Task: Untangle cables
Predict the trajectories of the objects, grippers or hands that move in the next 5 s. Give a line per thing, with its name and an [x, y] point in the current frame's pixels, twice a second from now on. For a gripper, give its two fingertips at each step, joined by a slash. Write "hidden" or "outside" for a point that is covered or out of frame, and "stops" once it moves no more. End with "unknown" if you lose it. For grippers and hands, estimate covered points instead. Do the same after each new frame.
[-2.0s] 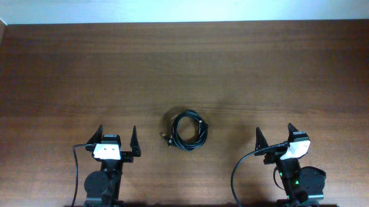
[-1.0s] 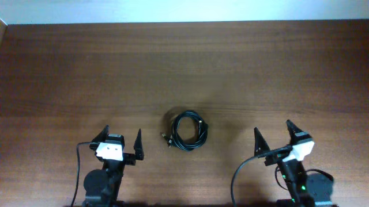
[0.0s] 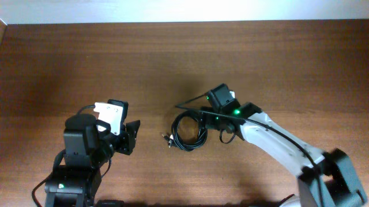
black cable with silver plug: [188, 131] [187, 132] [186, 134] [184, 136] [184, 136] [191, 132] [184, 133] [153, 126] [159, 128] [159, 128] [178, 115]
thin black cable: [189, 131] [187, 132] [185, 134] [183, 135] [184, 136] [192, 131] [190, 128] [159, 123] [161, 124] stops
short black cable: [188, 132] [187, 133] [186, 135] [184, 137] [184, 137] [191, 134] [183, 135] [152, 130] [160, 132] [160, 132] [163, 135]
robot's left gripper: [125, 119]/[139, 122] [128, 122]/[137, 124] [128, 123]/[137, 125] [148, 124]/[161, 132] [179, 124]/[183, 129] [170, 119]/[182, 132] [164, 127]/[164, 127] [128, 118]/[128, 118] [107, 107]/[137, 113] [103, 111]/[134, 115] [104, 111]/[135, 115]
robot's right gripper: [202, 120]/[225, 124] [192, 132]/[205, 135] [206, 136]/[206, 136] [194, 113]/[194, 113] [185, 125]/[185, 125] [190, 123]/[190, 123] [233, 118]/[233, 118] [230, 114]/[250, 111] [188, 122]/[211, 111] [170, 113]/[185, 114] [211, 85]/[211, 85]

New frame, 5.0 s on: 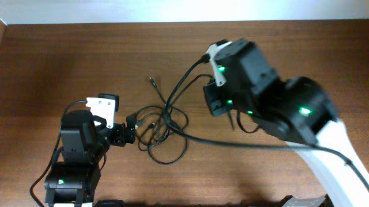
black cable with silver plug: [178, 115] [196, 110] [247, 109] [305, 83] [343, 73] [353, 82] [353, 82] [353, 82] [353, 82] hidden hidden
thin black cable: [163, 126] [172, 126] [174, 124] [174, 124] [174, 124] [174, 124] [174, 124] [174, 124] [184, 109] [203, 89] [211, 97]
short black cable: [163, 135] [175, 136] [176, 136] [176, 136] [176, 136] [176, 136] [176, 136] [176, 136] [182, 124] [192, 111] [197, 122]
robot's left gripper: [104, 111]/[135, 115] [181, 124]/[190, 138] [189, 121]/[199, 136] [183, 119]/[195, 132] [182, 126]/[194, 139] [183, 125]/[195, 138] [114, 64]/[139, 69] [85, 83]/[113, 84] [85, 83]/[113, 84] [140, 94]/[155, 104] [198, 98]/[205, 118]
robot's right gripper: [211, 85]/[211, 85] [211, 85]/[211, 84] outside [360, 47]/[361, 47] outside outside [258, 72]/[281, 77] [189, 109]/[211, 96] [172, 117]/[173, 116] [224, 53]/[224, 53] [212, 64]/[212, 64]

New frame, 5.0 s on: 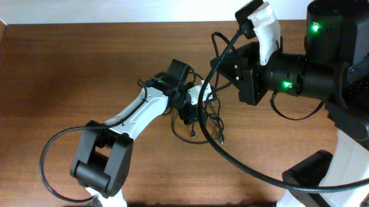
thin black cable: [211, 97] [254, 66] [340, 95] [337, 116] [341, 122] [341, 122] [341, 122] [341, 122] [341, 122] [340, 125] [340, 125]
short black cable: [197, 122] [179, 122] [177, 120] [200, 120] [206, 116] [206, 116] [207, 107] [214, 47] hidden [363, 109] [363, 109]
robot's left gripper: [198, 98]/[205, 118] [171, 108]/[171, 108] [168, 109]/[168, 109] [194, 105]/[199, 116] [167, 63]/[179, 75] [108, 68]/[138, 81] [110, 70]/[139, 83] [111, 73]/[140, 86] [120, 71]/[145, 84] [122, 72]/[146, 85] [75, 112]/[107, 122]
robot's right gripper: [212, 64]/[212, 64] [326, 19]/[326, 19] outside outside [267, 50]/[289, 58] [214, 116]/[227, 102] [219, 107]/[221, 104] [240, 44]/[240, 44] outside [346, 36]/[357, 55] [315, 112]/outside

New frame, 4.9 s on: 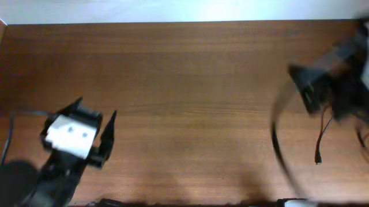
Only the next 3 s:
robot's left gripper: [86, 97]/[117, 109] [55, 146]/[92, 155] [57, 148]/[95, 158] [57, 149]/[95, 158] [82, 137]/[114, 147] [134, 104]/[163, 118] [116, 120]/[147, 128]
robot's right gripper: [290, 66]/[334, 47] outside [284, 138]/[327, 127] [274, 124]/[307, 123] [272, 127]/[304, 127] stops

